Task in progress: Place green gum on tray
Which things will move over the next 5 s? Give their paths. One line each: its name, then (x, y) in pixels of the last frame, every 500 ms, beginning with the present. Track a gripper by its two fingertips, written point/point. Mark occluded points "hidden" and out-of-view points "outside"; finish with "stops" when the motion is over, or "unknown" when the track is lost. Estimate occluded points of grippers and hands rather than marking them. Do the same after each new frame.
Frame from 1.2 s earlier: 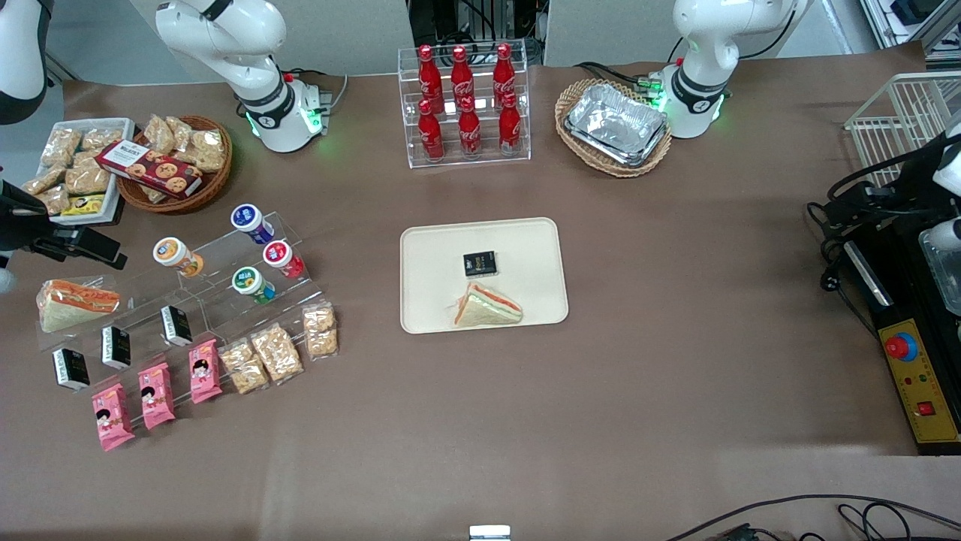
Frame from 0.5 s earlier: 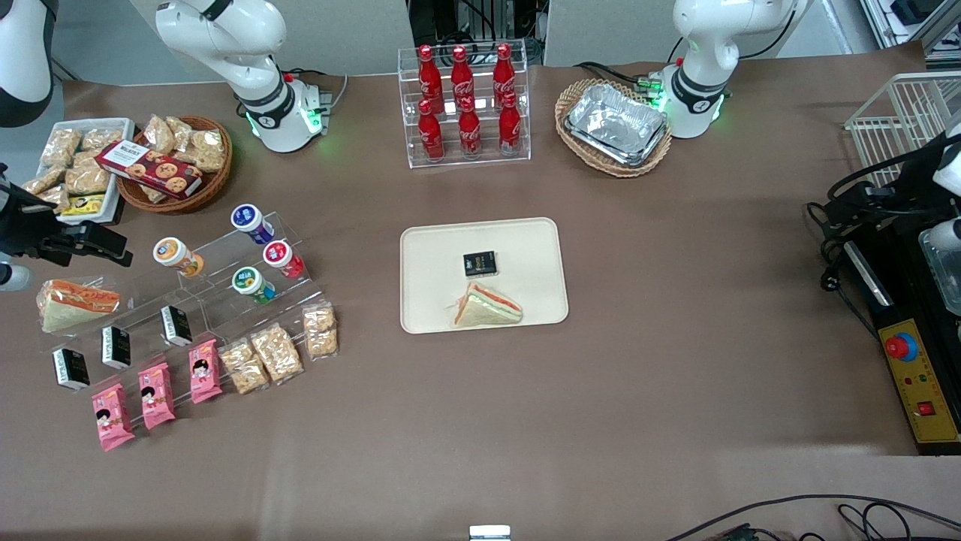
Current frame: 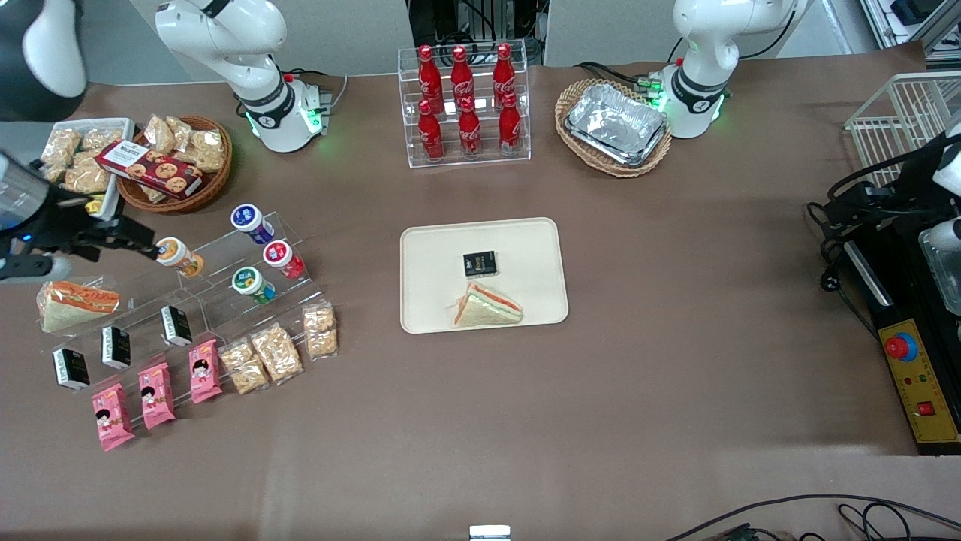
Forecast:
green gum bottle: (252, 284) (252, 284) (252, 284) (252, 284) (252, 284) (252, 284) (252, 284) (252, 284) (252, 284) (230, 272) (289, 264)
gripper: (104, 255)/(158, 253) (163, 201)/(214, 197) (177, 223)/(224, 222) (205, 261)/(248, 262) (221, 270)/(261, 273) (229, 273)/(268, 276) (234, 275)/(270, 279) (239, 279)/(268, 282) (243, 280)/(267, 283) (218, 263)/(244, 266) (189, 219)/(220, 220)

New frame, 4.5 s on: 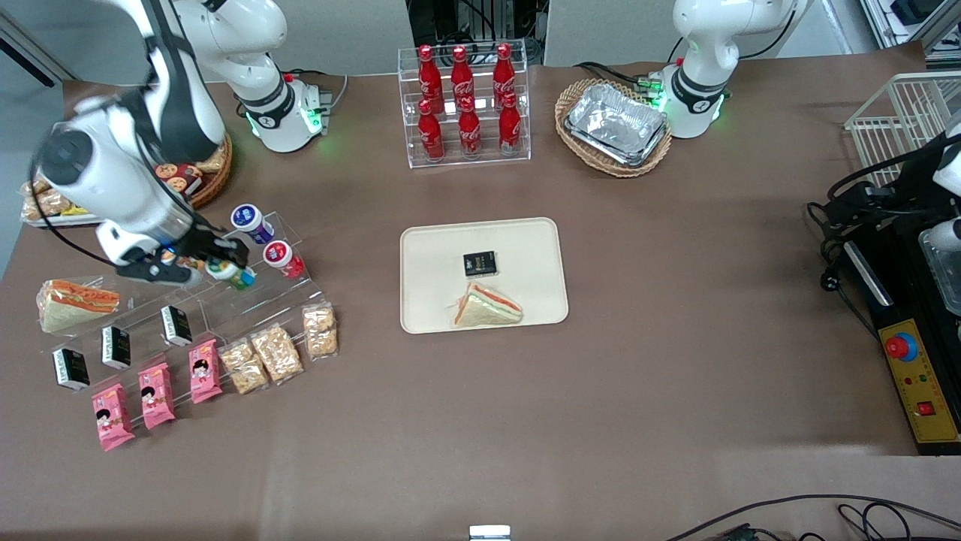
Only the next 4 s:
green gum bottle: (230, 272) (289, 264) (348, 255) (399, 248) hidden hidden hidden hidden (431, 251)
gripper: (218, 264)/(244, 266) (189, 219)/(220, 220) (307, 194)/(337, 198) (394, 236)/(420, 241) (418, 242)/(442, 246) (422, 245)/(446, 248) (415, 244)/(452, 248) (374, 247)/(417, 253) (270, 269)/(322, 271)

